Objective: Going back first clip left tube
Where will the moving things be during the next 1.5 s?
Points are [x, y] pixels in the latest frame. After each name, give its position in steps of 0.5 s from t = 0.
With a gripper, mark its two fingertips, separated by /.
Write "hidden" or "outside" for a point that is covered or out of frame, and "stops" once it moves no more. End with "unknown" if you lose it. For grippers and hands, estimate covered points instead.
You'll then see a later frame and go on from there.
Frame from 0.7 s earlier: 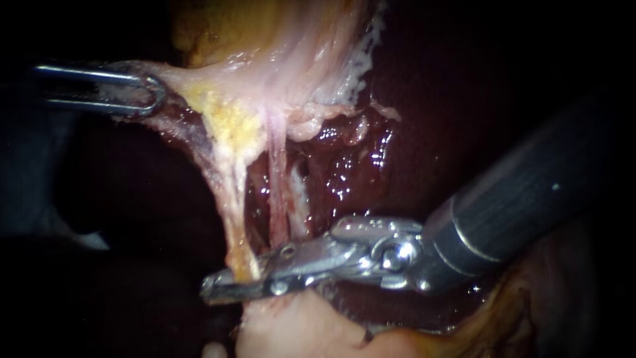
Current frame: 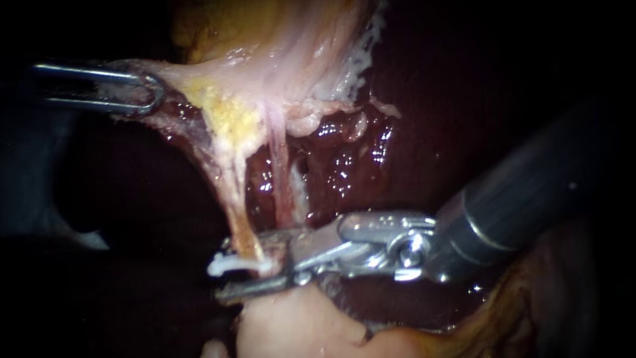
gallbladder with attached tubes: [260, 78] [259, 78] [259, 78] [273, 79]
left gripper: [164, 93]/[160, 86] [162, 94]/[158, 87] [162, 94]/[158, 87] [184, 100]/[180, 92]
right gripper: [227, 245]/[217, 296] [295, 211]/[292, 274] [374, 170]/[371, 236] [386, 165]/[384, 231]

